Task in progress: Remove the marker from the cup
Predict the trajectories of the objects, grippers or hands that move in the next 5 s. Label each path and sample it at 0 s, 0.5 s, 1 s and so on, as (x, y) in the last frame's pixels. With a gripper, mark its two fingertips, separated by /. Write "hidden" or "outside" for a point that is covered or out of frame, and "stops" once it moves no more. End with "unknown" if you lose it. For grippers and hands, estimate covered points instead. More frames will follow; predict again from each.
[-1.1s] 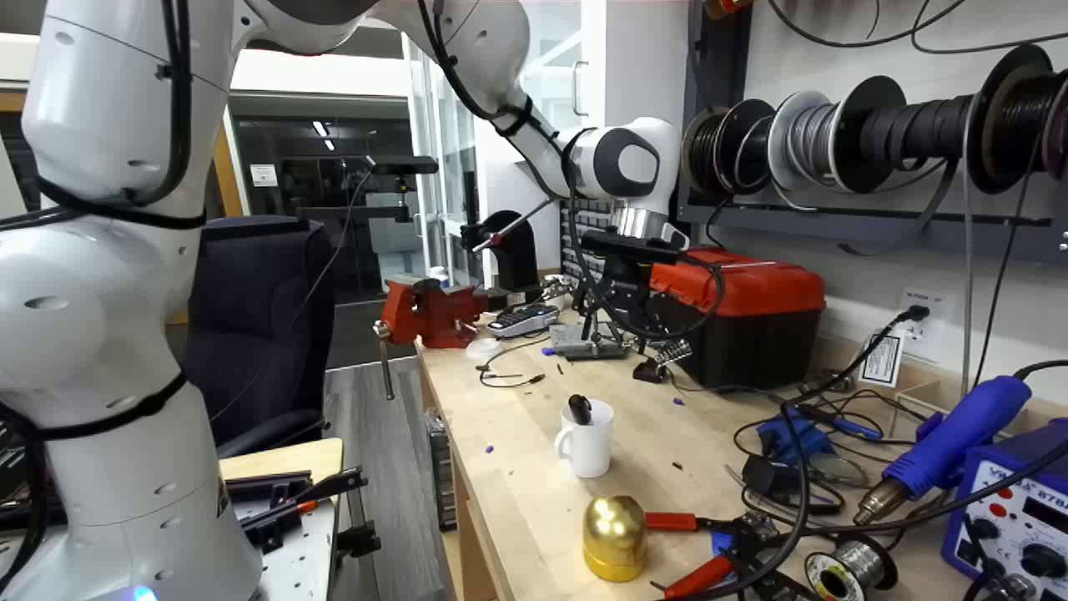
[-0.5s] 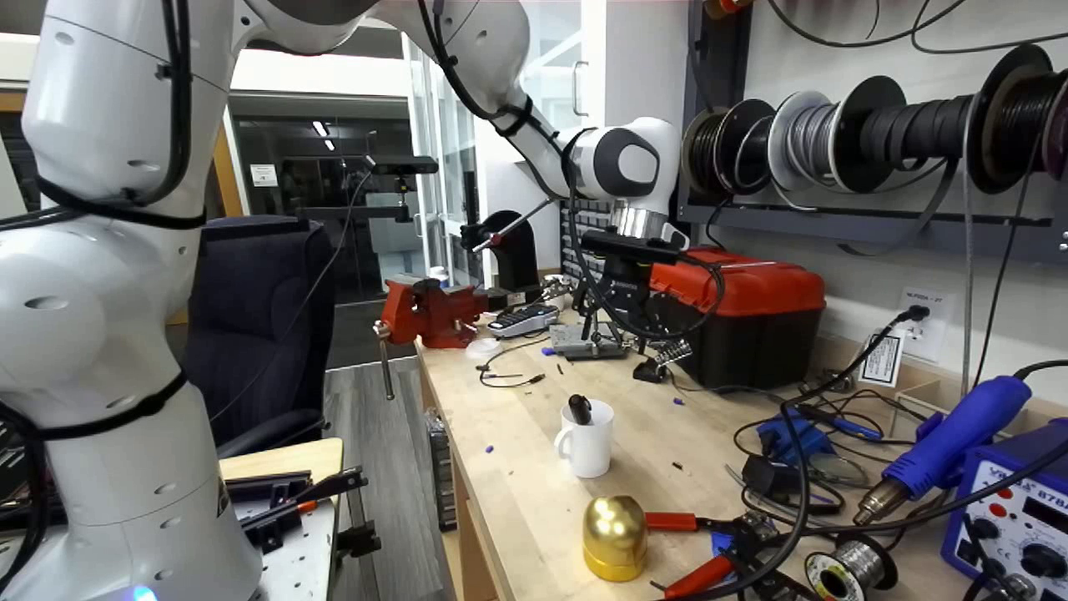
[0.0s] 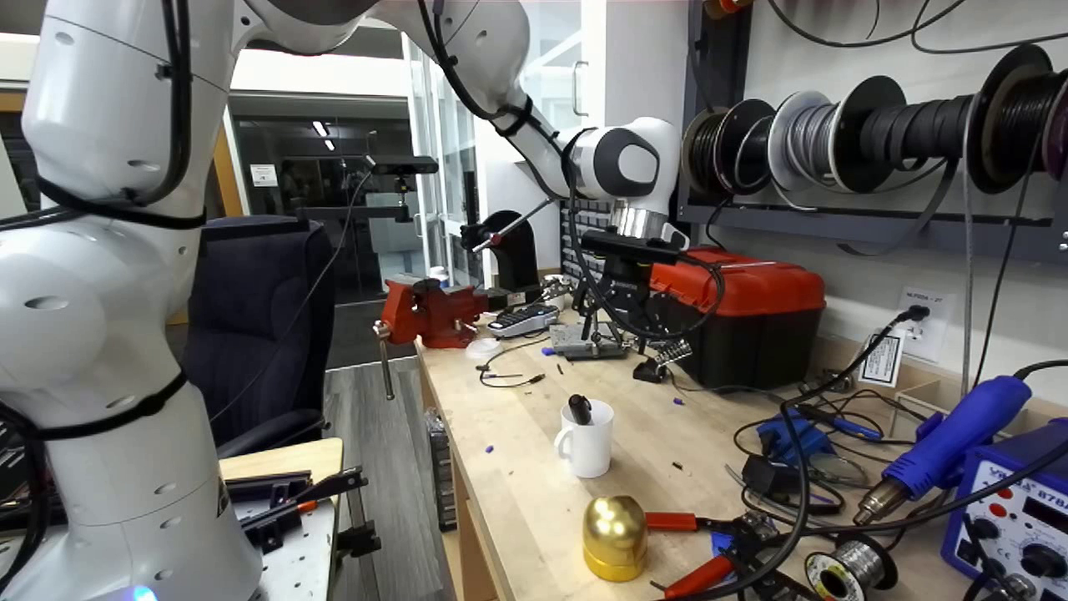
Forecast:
gripper: (639, 353)/(588, 341) (639, 353)/(588, 341) (639, 353)/(588, 341) (639, 363)/(589, 345) (637, 377)/(589, 358) (613, 345)/(567, 327) (604, 349)/(559, 328) (602, 377)/(561, 347) (601, 398)/(562, 363) (594, 408)/(557, 371) (587, 426)/(551, 387)

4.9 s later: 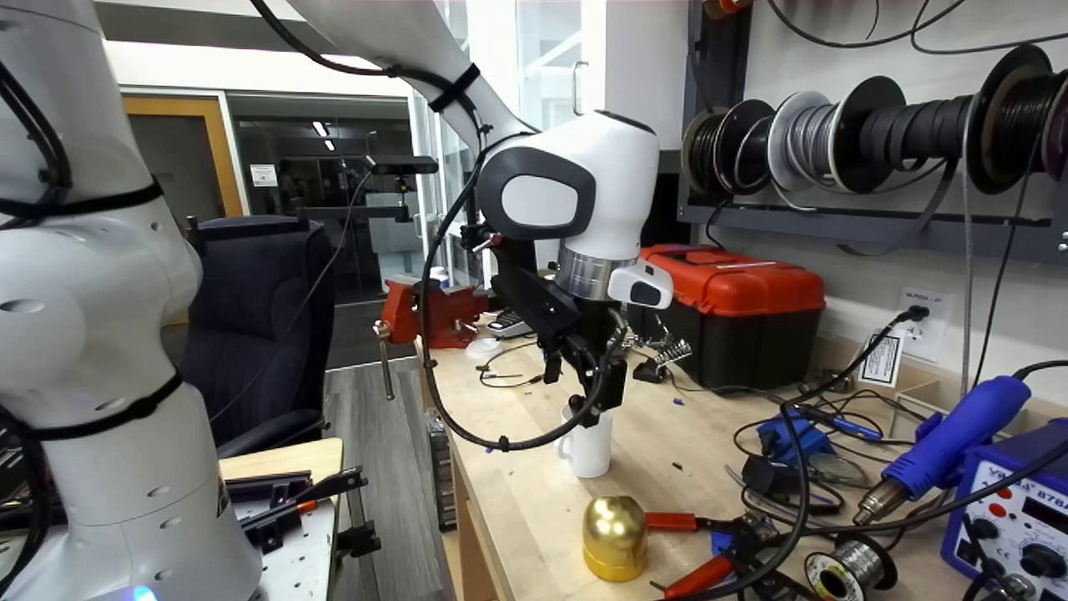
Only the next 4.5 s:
black marker: (586, 429) (586, 429) (587, 430) (585, 423) (577, 393) (569, 341) (569, 301) (581, 320) (582, 359) (570, 394)
gripper: (588, 424)/(552, 385) (576, 434)/(554, 408) (567, 429)/(560, 421) (564, 427)/(558, 419) (554, 396)/(548, 389) (550, 350)/(544, 345) (548, 297)/(541, 295) (576, 323)/(569, 320) (573, 362)/(566, 359) (581, 386)/(561, 374)

